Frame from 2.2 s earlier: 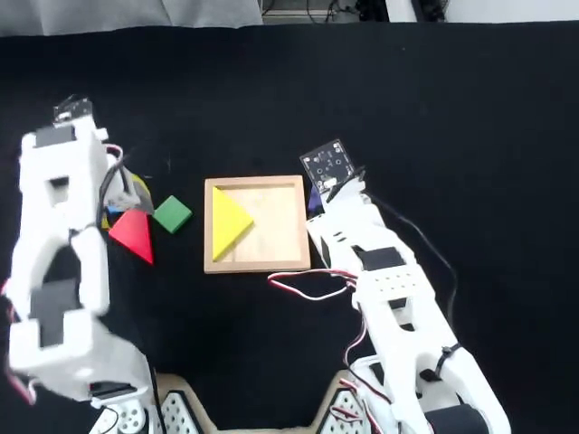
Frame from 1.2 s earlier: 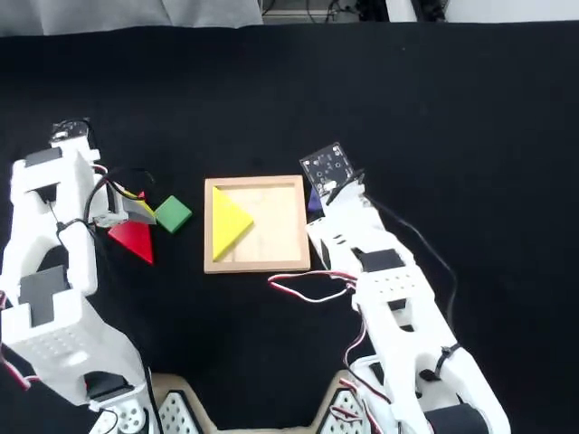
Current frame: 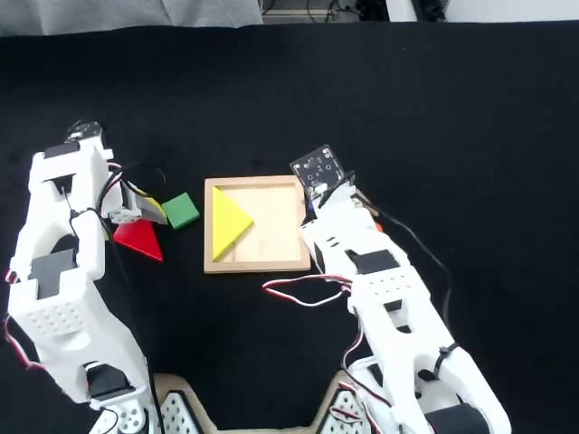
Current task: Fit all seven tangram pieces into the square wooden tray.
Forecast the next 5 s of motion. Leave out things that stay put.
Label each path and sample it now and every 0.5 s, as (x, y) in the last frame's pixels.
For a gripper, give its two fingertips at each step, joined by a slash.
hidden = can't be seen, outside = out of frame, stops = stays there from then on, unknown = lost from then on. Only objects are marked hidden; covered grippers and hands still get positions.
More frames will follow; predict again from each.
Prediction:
red triangle: (138, 231) (138, 231) (137, 231) (133, 226) (141, 208) (211, 217) (253, 229) (263, 240) (264, 243) (264, 243) (256, 248)
left gripper: (109, 239)/(166, 224) (107, 244)/(162, 226) (106, 248)/(157, 228) (106, 239)/(152, 227) (120, 208)/(158, 217) (195, 207)/(215, 232) (243, 213)/(254, 248) (256, 220)/(265, 261) (260, 215)/(280, 252) (267, 204)/(302, 230) (259, 211)/(293, 240)
right gripper: (330, 231)/(343, 225) (330, 231)/(343, 225) (330, 231)/(343, 225) (333, 228)/(346, 223) (356, 218)/(368, 214) (405, 212)/(418, 213) (433, 214)/(445, 217) (438, 217)/(451, 221) stops

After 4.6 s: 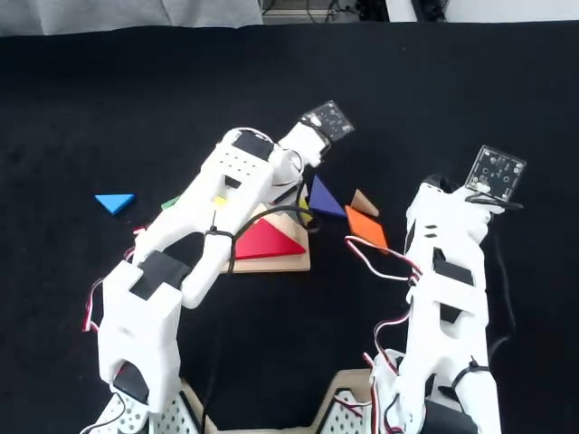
left gripper: (269, 202)/(307, 225) (256, 213)/(289, 243) (240, 188)/(282, 205) (221, 193)/(263, 200) (213, 195)/(256, 198) (206, 198)/(250, 197) (160, 217)/(207, 202) (132, 240)/(177, 223) (121, 249)/(165, 231) (128, 250)/(174, 231) (138, 248)/(182, 232)
right gripper: (438, 217)/(451, 221) (438, 217)/(451, 221) (438, 217)/(451, 221) (432, 214)/(445, 218) (432, 214)/(445, 218) (432, 214)/(445, 218) (429, 214)/(442, 217) (412, 214)/(425, 215) (392, 215)/(405, 214) (358, 226)/(382, 213) (356, 236)/(382, 216)

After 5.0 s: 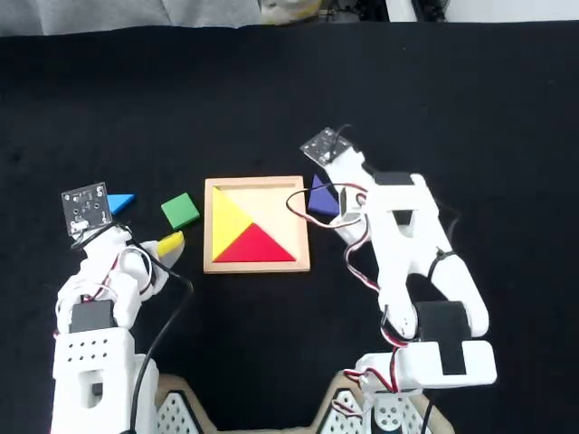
orange parallelogram: hidden (366, 226) (360, 227) (348, 228) (337, 229) (309, 224) (289, 220) (284, 222) stops
right gripper: (356, 236)/(382, 216) (358, 235)/(380, 217) (352, 234)/(372, 218) (339, 233)/(360, 219) (326, 232)/(348, 220) (298, 225)/(321, 215) (277, 220)/(300, 211) (272, 221)/(296, 213) stops

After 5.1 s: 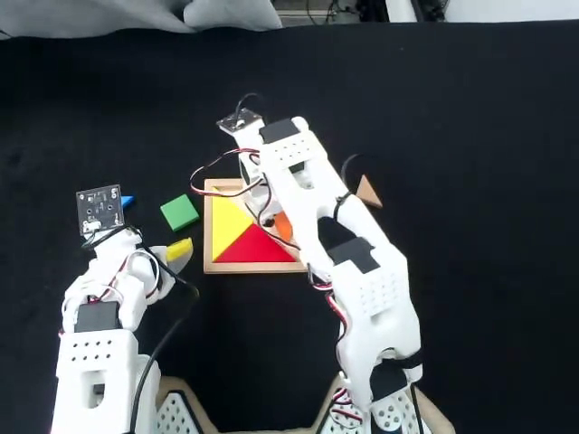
orange parallelogram: (285, 224) (283, 226) (280, 227) (290, 210) (325, 208) (354, 245) (358, 245) (362, 244) (366, 243) (367, 244) (363, 247)
right gripper: (273, 225)/(295, 214) (270, 225)/(292, 215) (268, 226)/(290, 215) (278, 208)/(301, 198) (313, 205)/(337, 197) (343, 239)/(367, 235) (348, 239)/(372, 233) (355, 237)/(379, 229) (362, 234)/(386, 225) (368, 233)/(391, 223) (371, 235)/(395, 225)

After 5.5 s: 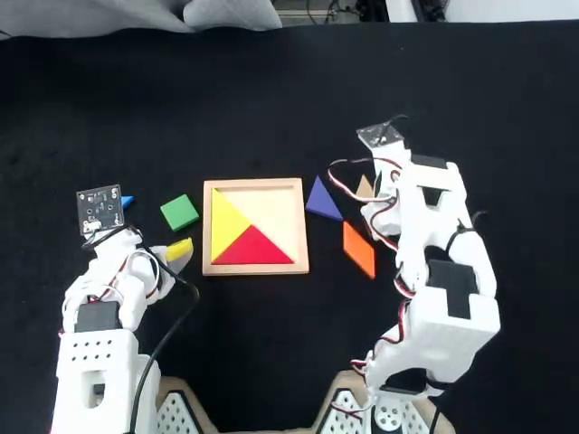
right gripper: (375, 237)/(398, 226) (377, 228)/(401, 217) (356, 268)/(379, 250) (353, 262)/(375, 244) (349, 256)/(372, 237) stops

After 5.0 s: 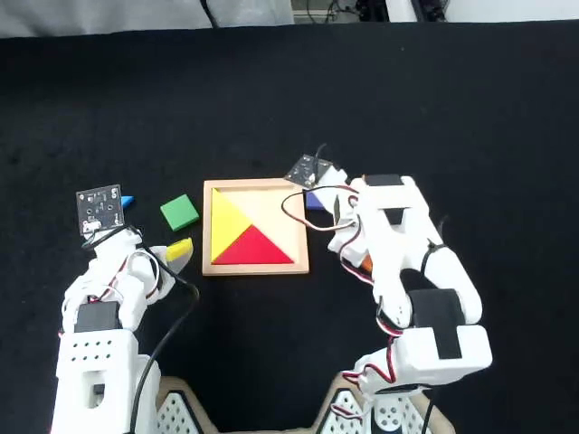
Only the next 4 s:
orange parallelogram: (356, 248) (355, 246) hidden (353, 247) (353, 248) hidden hidden (347, 251) (345, 249)
right gripper: (346, 254)/(367, 238) (344, 252)/(366, 235) (339, 257)/(362, 239) (342, 255)/(365, 237) (343, 257)/(366, 239) (346, 266)/(368, 247) (344, 269)/(367, 249) (342, 268)/(363, 247) (341, 263)/(361, 245)

